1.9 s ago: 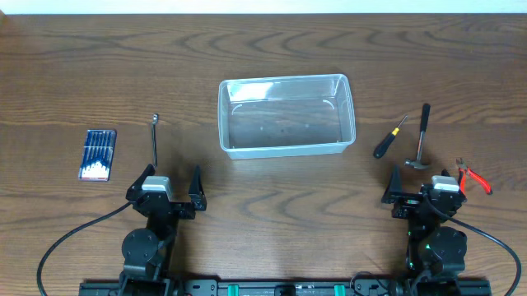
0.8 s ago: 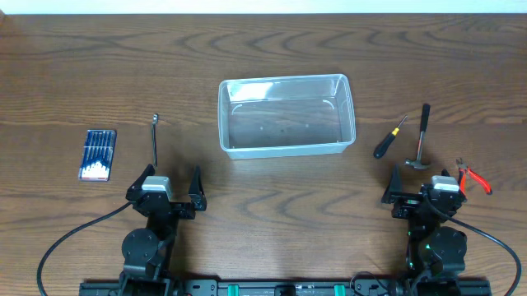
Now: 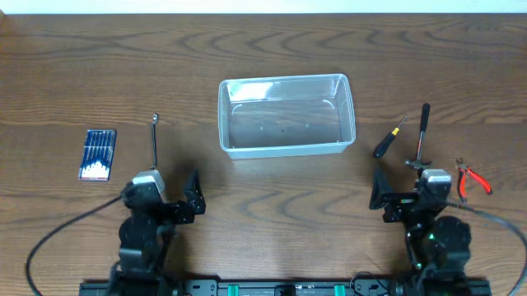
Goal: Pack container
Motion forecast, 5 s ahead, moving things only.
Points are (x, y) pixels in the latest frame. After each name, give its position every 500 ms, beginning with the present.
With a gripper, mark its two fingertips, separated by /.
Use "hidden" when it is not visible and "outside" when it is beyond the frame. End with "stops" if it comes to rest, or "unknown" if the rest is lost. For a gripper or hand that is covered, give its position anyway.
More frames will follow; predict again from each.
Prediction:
robot's left gripper: (154, 178)/(194, 173) (147, 162)/(193, 158) (147, 173)/(192, 170) (147, 174)/(192, 171) (147, 174)/(192, 171) (146, 174)/(192, 171) (144, 174)/(190, 171) stops
robot's right gripper: (376, 170)/(417, 170) (389, 178)/(436, 185) (421, 165)/(470, 186) (424, 134)/(469, 152) (415, 146)/(457, 140) (404, 166)/(441, 156) (401, 166)/(436, 156) (401, 161)/(436, 151) (401, 166)/(435, 154) (411, 173)/(443, 161) (406, 172)/(434, 160)

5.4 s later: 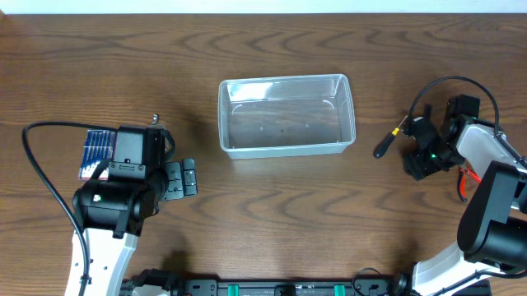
small hammer with black handle: (422, 138) (423, 139) (425, 139) (426, 139) (426, 139) (426, 138) hidden hidden hidden (339, 63) (310, 85)
robot's right gripper: (407, 171)/(428, 161) (410, 170)/(425, 163) (412, 169)/(423, 164) (413, 168)/(421, 164) (413, 168)/(421, 164) (414, 167)/(422, 163) (414, 165)/(422, 162) (422, 146)/(431, 143) (397, 102)/(407, 99) (307, 104)/(316, 100) (270, 120)/(280, 120)

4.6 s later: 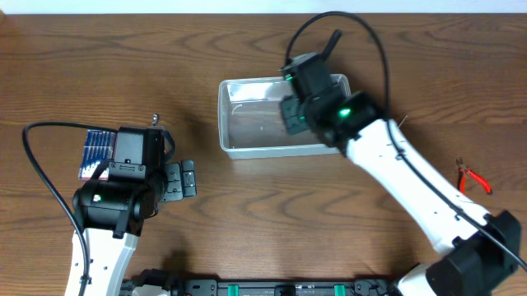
small hammer with black handle: (316, 67) (308, 91) hidden hidden hidden (300, 126) stops
robot's right gripper: (288, 108)/(297, 105) (270, 119)/(280, 120) (253, 128)/(261, 132) (265, 121)/(273, 126) (270, 125)/(277, 130) (260, 119)/(281, 134) (251, 117)/(285, 129) (363, 85)/(399, 111) (373, 114)/(399, 145) (380, 121)/(405, 147) (384, 125)/(408, 147)

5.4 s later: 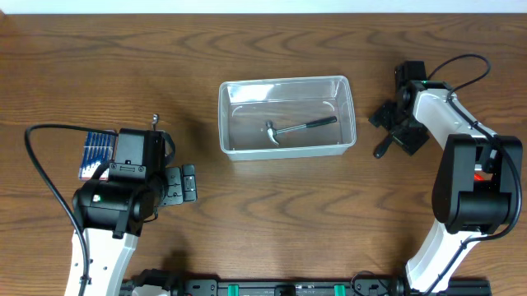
black and yellow screwdriver: (390, 138) (390, 138) (390, 138) (390, 138) (388, 137) (387, 136) (386, 135) (386, 136) (384, 83) (331, 96) (304, 117)
robot's right gripper: (380, 126)/(405, 148) (378, 127)/(401, 146) (378, 129)/(399, 147) (375, 133)/(392, 147) (377, 137)/(387, 145) (379, 139)/(385, 143) (380, 139)/(384, 142) (380, 139)/(384, 142) (385, 82)/(390, 82) (316, 102)/(319, 97) (297, 121)/(298, 116)

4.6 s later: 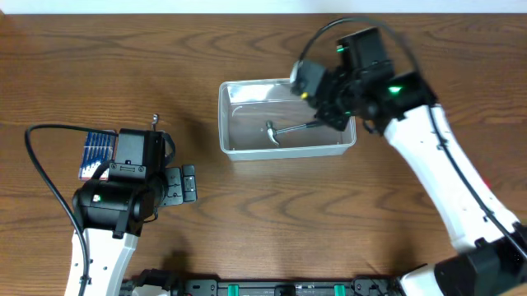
black and yellow screwdriver: (318, 103) (300, 120) (292, 130) (291, 135) stops
robot's right gripper: (309, 106)/(311, 101) (297, 125)/(298, 121) (295, 133)/(296, 129) (295, 140)/(297, 124) (293, 138)/(298, 118) (367, 62)/(413, 55) (488, 131)/(523, 168) (464, 164)/(503, 190) (455, 170)/(493, 191) (446, 167)/(481, 185) (439, 167)/(471, 185)

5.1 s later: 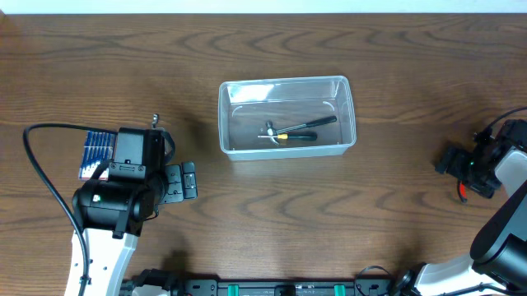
red-handled pliers: (471, 179) (467, 179) (462, 178) (460, 177) (457, 168) (425, 130) (335, 107) (289, 123) stops
robot's left gripper: (141, 180)/(187, 177) (141, 180)/(187, 177) (141, 180)/(187, 177) (141, 180)/(187, 177) (141, 180)/(187, 177) (141, 180)/(187, 177) (141, 181)/(187, 177) (141, 181)/(187, 177) (141, 181)/(187, 177) (133, 182)/(182, 179) (110, 126)/(158, 123)
robot's right gripper: (439, 166)/(471, 184) (444, 170)/(463, 180) (448, 173)/(457, 178) (450, 175)/(452, 176) (448, 177)/(449, 177) (406, 111)/(408, 111) (302, 91)/(303, 90) (283, 130)/(283, 129) (281, 133)/(285, 123) (302, 73)/(336, 51) (451, 59)/(500, 75)

